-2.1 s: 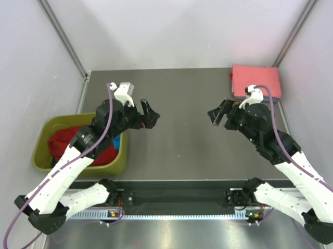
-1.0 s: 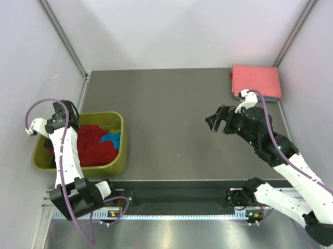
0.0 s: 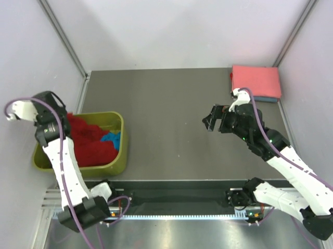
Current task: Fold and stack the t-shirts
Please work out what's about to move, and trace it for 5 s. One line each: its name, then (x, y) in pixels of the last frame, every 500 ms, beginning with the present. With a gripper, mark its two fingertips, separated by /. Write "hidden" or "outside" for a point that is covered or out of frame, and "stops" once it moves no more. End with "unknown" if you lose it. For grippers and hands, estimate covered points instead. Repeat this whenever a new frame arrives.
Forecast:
red t-shirt: (86, 142) (116, 98) (150, 88) (171, 105) (188, 124) (188, 127) (189, 128) (189, 128) (188, 125) (187, 117) (188, 117)
robot's left gripper: (57, 112)/(57, 112) (116, 13)/(116, 13) (189, 32)/(189, 32) (216, 50)/(216, 50) (225, 96)/(227, 96) (171, 122)/(181, 123) (159, 143)/(167, 144) (166, 124)/(166, 124) (169, 95)/(169, 95) (160, 111)/(168, 111) (159, 147)/(166, 147)
robot's right gripper: (204, 119)/(222, 119) (204, 115)/(223, 114) (210, 113)/(229, 114) (223, 112)/(242, 115) (228, 115)/(248, 120) (226, 119)/(246, 125) (230, 129)/(245, 136) (228, 130)/(243, 138) (226, 130)/(242, 137) (226, 130)/(242, 137) (228, 133)/(240, 139)

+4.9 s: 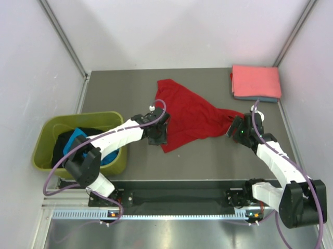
red t-shirt: (188, 117) (188, 117) (188, 115) (189, 114) (190, 112) (191, 113) (193, 114) (189, 108) (188, 105) (192, 110) (199, 119)
robot's left gripper: (159, 145)/(165, 144) (163, 151)/(169, 150) (165, 145)/(165, 145) (159, 130)/(159, 130) (156, 123)/(156, 123) (152, 124)/(152, 124) (155, 129)/(155, 129) (147, 123)/(147, 123) (141, 120)/(141, 120) (144, 117)/(144, 117) (143, 118)/(143, 118)
robot's right gripper: (228, 133)/(240, 139) (227, 133)/(239, 139) (227, 134)/(240, 141) (229, 135)/(239, 140) (230, 137)/(240, 143) (238, 133)/(246, 139) (232, 121)/(242, 125) (231, 102)/(231, 102) (222, 85)/(222, 85) (243, 99)/(244, 100) (241, 99)/(242, 99)

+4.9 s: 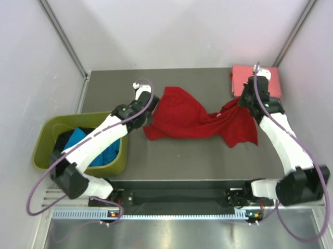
red t-shirt: (199, 119) (197, 119) (198, 119) (198, 119) (203, 115) (215, 114) (209, 139) (210, 109) (218, 77) (211, 106) (208, 111)
robot's left gripper: (144, 119)/(144, 119) (146, 119)/(146, 119) (152, 121)/(152, 121) (153, 122)/(153, 122) (153, 110)/(153, 110) (135, 85)/(135, 85) (134, 84)/(134, 84) (138, 50)/(138, 50) (125, 56)/(125, 56) (141, 133)/(141, 133) (140, 114)/(140, 114)
robot's right gripper: (244, 99)/(245, 99) (236, 96)/(244, 98) (254, 129)/(259, 134) (252, 129)/(256, 132) (263, 119)/(263, 119) outside (323, 80)/(323, 80) (287, 25)/(287, 25) outside (282, 119)/(282, 119) (264, 110)/(264, 110)

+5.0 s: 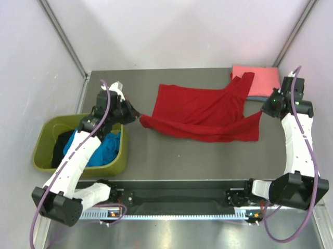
red t-shirt: (208, 112) (209, 106) (202, 112) (206, 129) (204, 123) (201, 119) (197, 115) (200, 114) (200, 115) (199, 118) (199, 122)
robot's left gripper: (140, 114)/(140, 114) (130, 72)/(130, 72) (89, 80)/(89, 80) (135, 59)/(135, 59) (130, 25)/(130, 25) (125, 76)/(125, 76) (137, 134)/(137, 134) (138, 133)/(138, 133) (143, 136)/(143, 136) (145, 155)/(145, 155) (140, 164)/(140, 164)
robot's right gripper: (264, 110)/(264, 110) (290, 79)/(290, 79) outside (302, 31)/(302, 31) outside (309, 55)/(309, 55) (273, 140)/(273, 140) (284, 143)/(284, 143) (285, 142)/(285, 142) (285, 145)/(285, 145) (277, 152)/(277, 152)

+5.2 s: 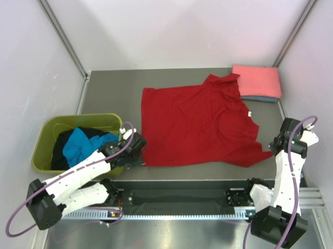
red t-shirt: (198, 123) (198, 123) (198, 122) (199, 119) (199, 117) (198, 115) (198, 114) (200, 111) (202, 106) (205, 99) (209, 97)
robot's left gripper: (142, 164)/(142, 164) (144, 157)/(144, 157) (144, 148)/(144, 148) (141, 140)/(141, 140) (138, 135)/(138, 135) (138, 131)/(138, 131) (138, 129)/(138, 129) (141, 118)/(141, 118) (141, 85)/(141, 85) (116, 34)/(116, 34) (137, 56)/(137, 56)
robot's right gripper: (277, 153)/(278, 153) (273, 150)/(273, 150) (270, 143)/(270, 143) (269, 135)/(269, 135) (263, 124)/(263, 124) (259, 112)/(259, 113) (258, 108)/(258, 108) (261, 101)/(262, 101) (277, 89)/(277, 89) (323, 11)/(324, 12) (312, 65)/(313, 65)

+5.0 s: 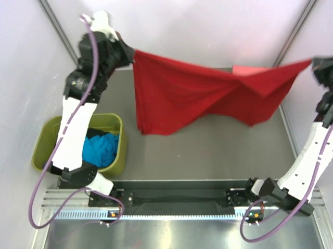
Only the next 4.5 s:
red t-shirt: (208, 93) (209, 109) (208, 118) (208, 123) (208, 123) (208, 123) (208, 123) (208, 123) (210, 117) (206, 78)
olive green plastic bin: (80, 146) (80, 144) (80, 142) (81, 141) stops
robot's left gripper: (133, 50)/(133, 50) (162, 114)/(162, 114) (170, 95)/(175, 94) (173, 103)/(178, 103) (177, 104)/(182, 105) (177, 103)/(182, 104) (175, 103)/(181, 104) (178, 105)/(179, 105) (178, 90)/(178, 90) (114, 26)/(114, 26)
robot's right gripper: (316, 58)/(316, 59) (284, 113)/(284, 114) (285, 111)/(285, 112) (282, 110)/(282, 110) (281, 109)/(281, 109) (281, 109)/(281, 109) (280, 108)/(280, 109) (280, 108)/(280, 109) (280, 93)/(280, 93) outside

